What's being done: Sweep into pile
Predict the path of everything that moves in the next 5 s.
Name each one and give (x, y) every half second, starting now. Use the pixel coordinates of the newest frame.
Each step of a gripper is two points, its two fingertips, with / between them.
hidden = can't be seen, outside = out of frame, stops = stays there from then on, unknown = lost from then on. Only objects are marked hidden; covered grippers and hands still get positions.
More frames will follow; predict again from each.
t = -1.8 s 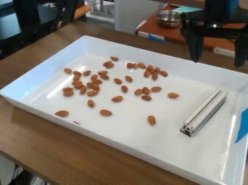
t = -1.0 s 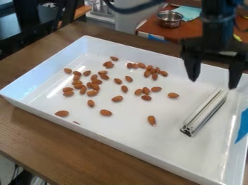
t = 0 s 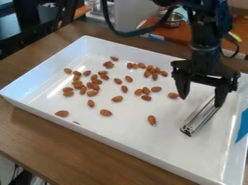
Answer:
silver aluminium bar: (205, 112) (201, 111) (199, 111) (182, 104) (165, 97) (140, 87) (132, 78) (111, 70) (90, 62) (99, 52) (130, 68)
brown almonds: (114, 83) (114, 83) (114, 83) (114, 83) (114, 83) (109, 82) (107, 79) (94, 78) (81, 76) (76, 76) (76, 76)
black robot gripper: (183, 99)/(218, 107) (187, 104)/(215, 110) (194, 109)/(212, 114) (179, 101)/(195, 106) (164, 93)/(178, 98) (138, 83)/(151, 87) (128, 75)/(141, 78) (107, 67)/(121, 70) (86, 59)/(100, 61) (93, 49)/(109, 50) (125, 64)/(142, 65)

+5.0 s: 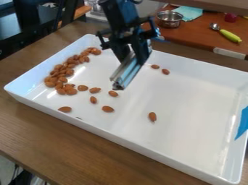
silver aluminium bar: (130, 68) (144, 98) (150, 117) (144, 117) (119, 106) (93, 96) (85, 83) (80, 70) (95, 66) (99, 97) (93, 111)
brown almonds: (76, 76) (76, 76) (76, 76) (75, 76) (74, 76) (71, 75) (67, 75) (63, 76) (62, 76) (59, 78) (54, 84)
white plastic tray: (141, 101) (141, 101) (141, 101) (141, 101) (141, 101) (141, 101) (141, 101) (141, 101) (141, 101) (140, 103) (137, 107)
black robot gripper: (125, 64)/(142, 65) (139, 93)/(156, 95) (146, 111)/(163, 114) (140, 112)/(157, 115) (116, 101)/(131, 104) (90, 90)/(104, 93) (81, 78)/(96, 80) (77, 65)/(92, 67) (90, 62)/(106, 64) (93, 94)/(109, 98) (90, 106)/(105, 111)

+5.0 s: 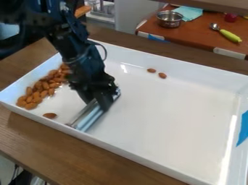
silver aluminium bar: (93, 111) (73, 100) (53, 89) (72, 66) (120, 70) (150, 83) (161, 90) (149, 83) (122, 74) (110, 67) (96, 65)
brown almonds: (54, 84) (52, 84) (50, 83) (50, 83) (50, 83) (50, 83) (52, 82) (53, 81) stops
white plastic tray: (137, 107) (137, 106) (137, 106) (137, 106) (137, 106) (137, 106) (139, 105) (141, 103) (141, 103) (142, 102) (142, 101)
black robot gripper: (90, 106)/(105, 111) (69, 96)/(85, 101) (49, 86)/(64, 91) (67, 62)/(83, 66) (115, 66)/(131, 70) (145, 79)/(160, 82) (157, 86)/(171, 90) (145, 78)/(159, 82) (118, 70)/(131, 73) (104, 67)/(118, 67) (90, 69)/(103, 65)

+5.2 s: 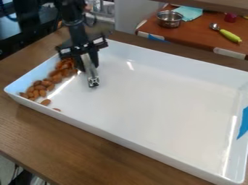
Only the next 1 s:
silver aluminium bar: (89, 67) (76, 78) (63, 73)
brown almonds: (52, 80) (46, 85) (44, 88)
black robot gripper: (83, 72)/(96, 68) (68, 80)/(83, 76) (55, 78)/(72, 74)

